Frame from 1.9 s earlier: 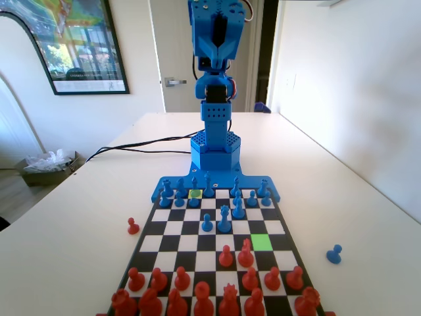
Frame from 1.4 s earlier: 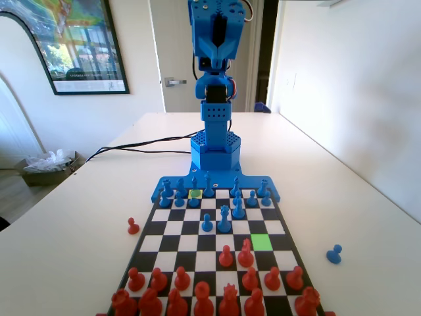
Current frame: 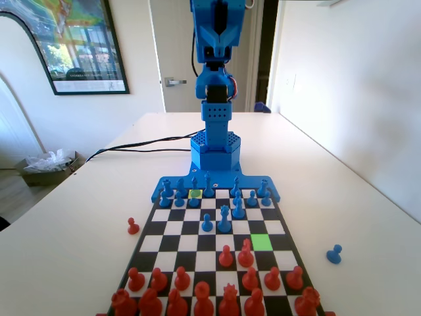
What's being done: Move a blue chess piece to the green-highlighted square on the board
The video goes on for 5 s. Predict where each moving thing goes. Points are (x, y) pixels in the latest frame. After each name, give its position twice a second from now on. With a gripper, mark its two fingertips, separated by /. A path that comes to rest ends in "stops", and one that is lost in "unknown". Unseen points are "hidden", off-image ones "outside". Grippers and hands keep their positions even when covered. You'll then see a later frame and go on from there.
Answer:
gripper: (216, 72)/(217, 72) (216, 86)/(217, 86) (216, 119)/(217, 119) (202, 148)/(203, 148) (195, 169)/(196, 169) (190, 186)/(190, 186) (189, 191)/(194, 190) (185, 193)/(191, 191) (192, 193)/(198, 192) (197, 197)/(202, 195) (195, 197)/(201, 196)

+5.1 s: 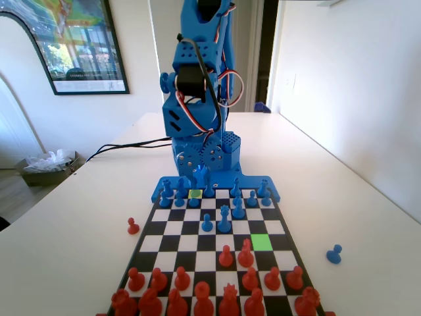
blue chess bishop: (195, 188) (195, 188) (195, 188) (195, 188) (195, 188) (195, 188) (195, 188) (195, 187) (195, 181) (196, 174) (208, 172)
gripper: (195, 197)/(201, 196) (194, 199)/(200, 197) (190, 199)/(196, 197) (194, 200)/(200, 198) (193, 199)/(198, 197) (194, 199)/(199, 198) (193, 199)/(198, 197) (194, 199)/(196, 198) (194, 191)/(196, 190) (194, 181)/(196, 180) (202, 180)/(205, 179)

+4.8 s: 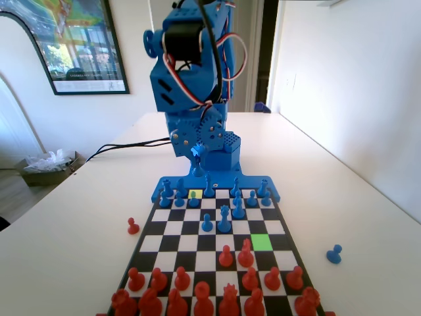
blue chess bishop: (198, 168) (222, 178) (244, 194) (257, 217) (264, 228) (264, 233) (265, 236) (267, 242) (264, 237) stops
gripper: (196, 178)/(199, 177) (218, 186)/(221, 186) (241, 210)/(244, 210) (257, 234)/(261, 234) (259, 241)/(262, 240) (261, 247)/(264, 246) (262, 251)/(265, 251) (264, 256)/(267, 255) (259, 249)/(262, 249) (257, 249)/(261, 248) (252, 249)/(264, 248)

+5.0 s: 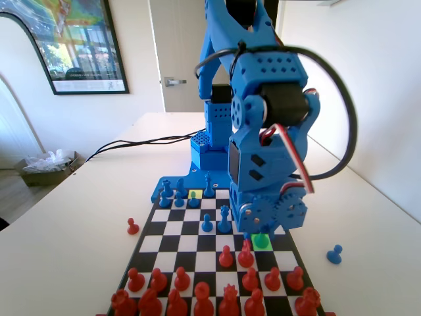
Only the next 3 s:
gripper: (252, 249)/(264, 248) (263, 240)/(267, 240) (259, 191)/(260, 191) (193, 109)/(194, 110) (193, 76)/(194, 76) (209, 84)/(210, 84) (211, 80)/(213, 80)

